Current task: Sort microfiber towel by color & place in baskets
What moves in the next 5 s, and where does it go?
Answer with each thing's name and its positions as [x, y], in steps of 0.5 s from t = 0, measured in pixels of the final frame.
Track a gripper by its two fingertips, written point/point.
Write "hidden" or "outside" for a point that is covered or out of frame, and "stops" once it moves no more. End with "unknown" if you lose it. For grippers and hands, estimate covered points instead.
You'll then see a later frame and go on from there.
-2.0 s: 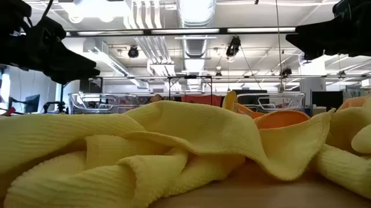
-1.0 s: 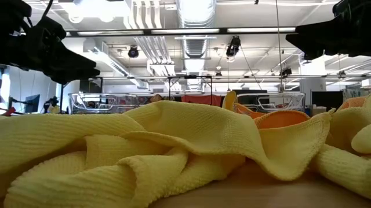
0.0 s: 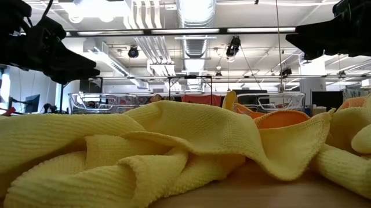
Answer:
yellow microfiber towel: [152, 149] [152, 149] [152, 149] [152, 149] [152, 149] [152, 149] [152, 149] [151, 151] [143, 123] [115, 74] [128, 7]
robot's left gripper: [98, 72]/[95, 66] [100, 41]/[96, 21] [106, 45]/[103, 25] [118, 19]/[112, 0] [129, 31]/[126, 11] [120, 47]/[119, 30] [106, 40]/[99, 20] [95, 29]/[88, 6] [92, 30]/[87, 7] [88, 21]/outside [84, 29]/[80, 10]
robot's right gripper: [292, 40]/[283, 46] [288, 38]/[281, 56] [286, 50]/[280, 68] [272, 37]/[262, 56] [264, 49]/[252, 68] [237, 64]/[232, 85] [197, 73]/[190, 92] [184, 124]/[182, 129] [181, 79]/[181, 80] outside outside

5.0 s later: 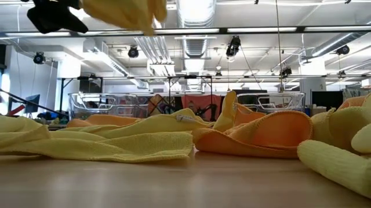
yellow microfiber towel: [128, 7] [139, 34] [138, 56] [134, 65] [134, 65] [126, 71] [120, 62] [114, 80] [110, 96] [106, 106] [106, 109]
robot's left gripper: [84, 29]/[80, 10] [74, 24]/[68, 4] [80, 21]/[76, 2] [84, 20]/[83, 3] [84, 19]/[83, 2] [85, 15]/outside [85, 12]/outside stops
robot's right gripper: outside outside [148, 22]/[148, 22] [151, 32]/[151, 32] [139, 30]/[139, 30] [131, 38]/[132, 38] [130, 27]/[130, 27] [123, 50]/[123, 50] [117, 64]/[117, 64] [114, 86]/[114, 86] [112, 92]/[117, 94]

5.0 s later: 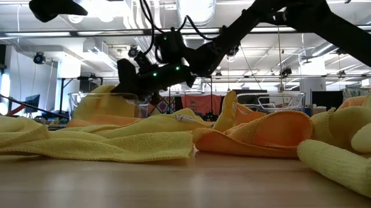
robot's left gripper: [87, 11]/outside [89, 13]/outside [98, 10]/outside [104, 4]/outside [126, 7]/outside [143, 18]/outside [150, 22]/[145, 2] [155, 34]/[152, 18] [159, 39]/[159, 26] stops
robot's right gripper: [112, 92]/[117, 94] [131, 83]/[141, 89] [175, 31]/[177, 40] outside/[248, 19] [357, 35]/[335, 58] outside/[363, 57] [351, 41]/[330, 54] [274, 31]/[274, 37] [277, 39]/[276, 45] stops

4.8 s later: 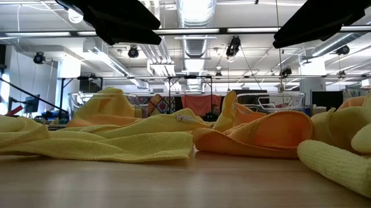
orange microfiber towel: [270, 134] [270, 134] [270, 134] [270, 134] [270, 134] [270, 134] [270, 134] [268, 127] [261, 109] [255, 96] [256, 92]
robot's left gripper: [159, 40]/[158, 27] [159, 39]/[158, 27] [159, 40]/[159, 28] [167, 32]/[169, 17] [197, 49]/[200, 37] [252, 87]/[265, 86] [264, 123]/[279, 129] [270, 122]/[270, 122] [234, 13]/[234, 13] outside outside
robot's right gripper: [276, 40]/[275, 46] [276, 40]/[275, 46] [276, 41]/[275, 46] [275, 40]/[274, 45] [275, 41]/[274, 45] [272, 30]/[272, 36] [276, 21]/[274, 32] [280, 21]/[276, 33] [288, 20]/[280, 35] [259, 19]/[255, 33] [243, 46]/[243, 47]

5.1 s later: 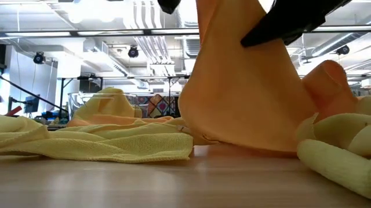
orange microfiber towel: [255, 91] [225, 58] [229, 32] [257, 70] [261, 101] [264, 114] [265, 118] [266, 120] stops
yellow microfiber towel: [344, 145] [339, 136] [339, 144] stops
robot's left gripper: outside outside [145, 1]/outside outside outside outside outside outside outside stops
robot's right gripper: [242, 44]/[242, 44] outside outside [240, 38]/[240, 38] [247, 72]/[247, 72] [251, 103]/[251, 103] [249, 112]/[249, 112] [259, 119]/[259, 119] [258, 119]/[263, 121] [255, 118]/[265, 121] [256, 108]/[266, 111]

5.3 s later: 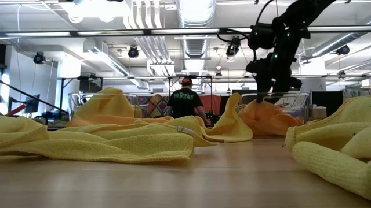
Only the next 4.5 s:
robot's left gripper: outside outside outside [120, 2]/outside [120, 2]/outside [103, 16]/[104, 2] [17, 73]/[22, 69] [4, 94]/[9, 98] [12, 102]/[20, 109] [11, 123]/[18, 130]
robot's right gripper: [260, 103]/[270, 105] [252, 88]/[259, 90] [264, 110]/[264, 110] [254, 124]/[254, 124] [250, 119]/[250, 119] [253, 103]/[253, 103] [254, 65]/[254, 65] [255, 51]/[255, 51] stops

